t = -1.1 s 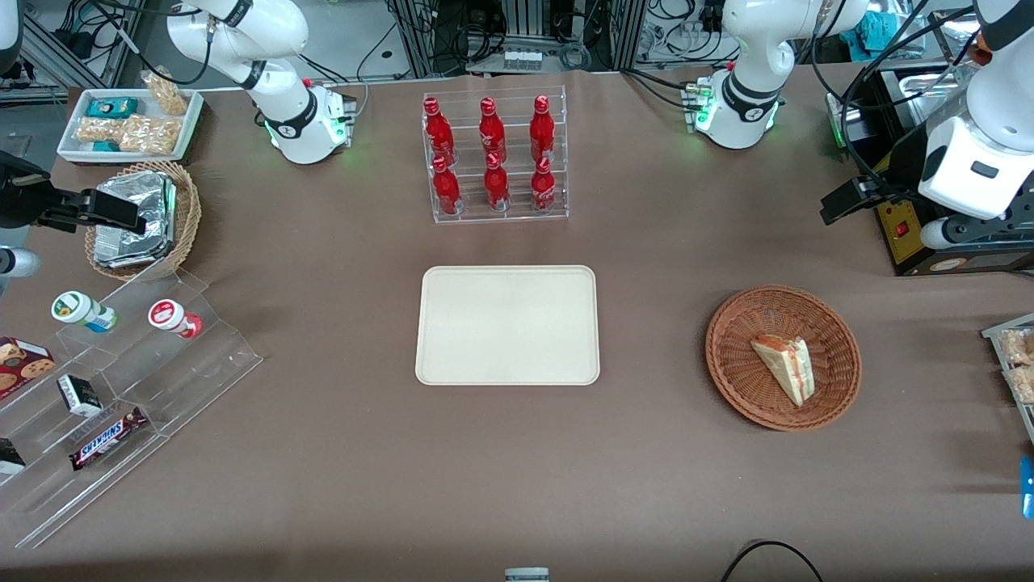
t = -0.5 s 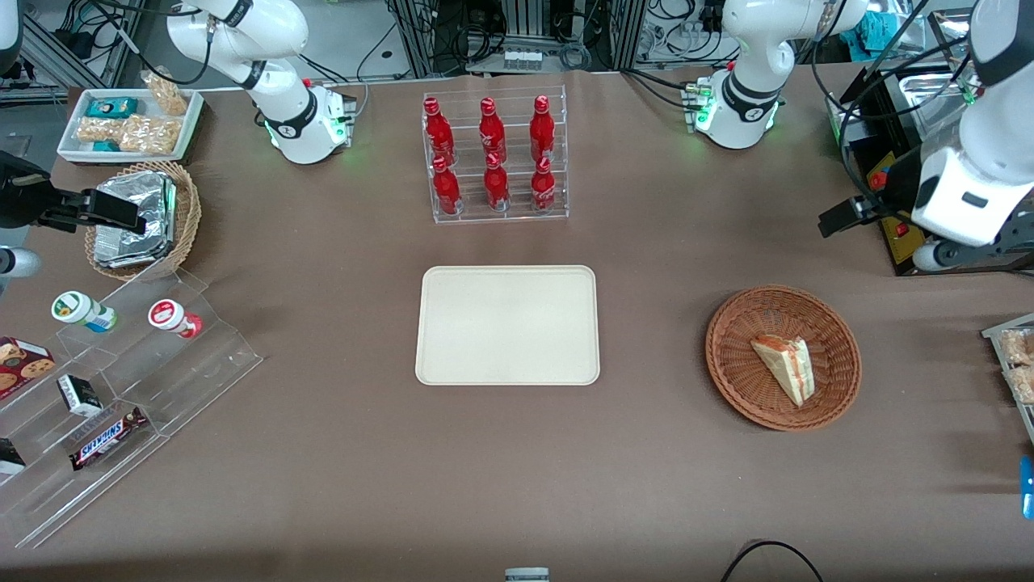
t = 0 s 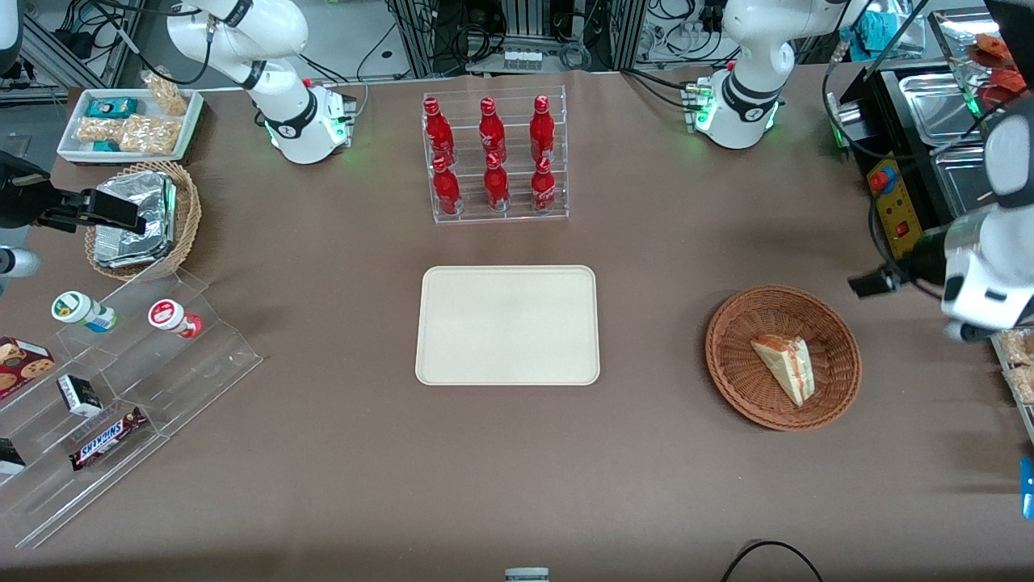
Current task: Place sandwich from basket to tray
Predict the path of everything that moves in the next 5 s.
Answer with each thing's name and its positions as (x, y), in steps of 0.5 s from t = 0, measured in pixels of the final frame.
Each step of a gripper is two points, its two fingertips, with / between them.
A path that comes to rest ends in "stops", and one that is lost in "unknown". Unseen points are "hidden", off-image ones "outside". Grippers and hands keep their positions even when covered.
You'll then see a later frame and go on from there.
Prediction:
triangular sandwich: (787, 365) (787, 365) (787, 365) (787, 365) (787, 365) (778, 361) (743, 345) (708, 328) hidden hidden hidden
gripper: (853, 283)/(903, 258) (831, 342)/(871, 317) (817, 373)/(849, 345) (791, 384)/(823, 357) (780, 381)/(812, 355) (779, 373)/(801, 355) (791, 370)/(801, 361) (745, 334)/(757, 328) (620, 293)/(635, 291) (529, 290)/(546, 289) (509, 286)/(531, 284)

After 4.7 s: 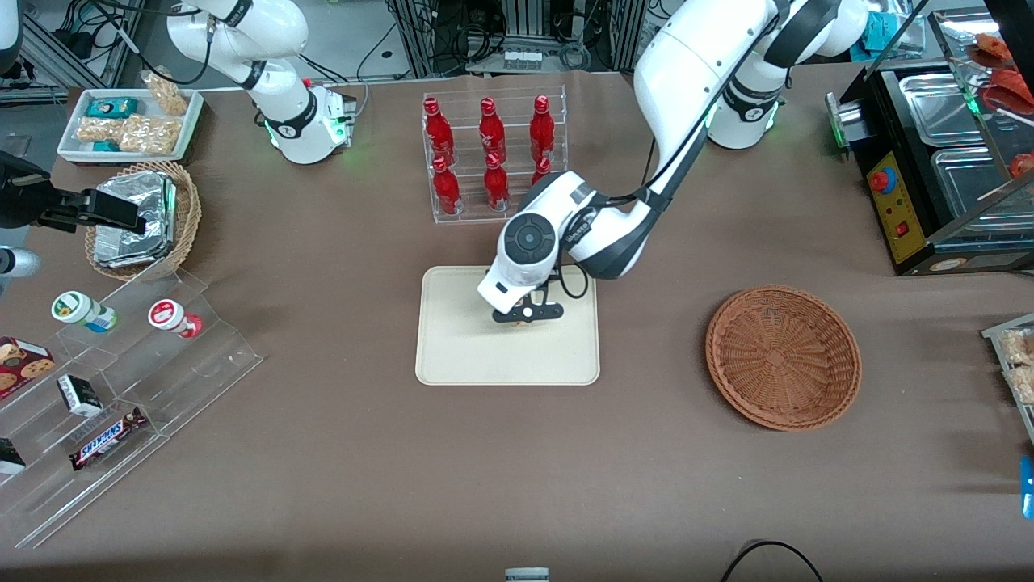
gripper: (513, 285)/(530, 284) (503, 290)/(533, 286) (504, 302)/(547, 294) (587, 304)/(636, 291) (748, 268)/(803, 254) (844, 243)/(903, 223) (844, 239)/(905, 221) (833, 251)/(894, 234) (834, 258)/(895, 240) (834, 262)/(895, 245) (832, 270)/(894, 253)

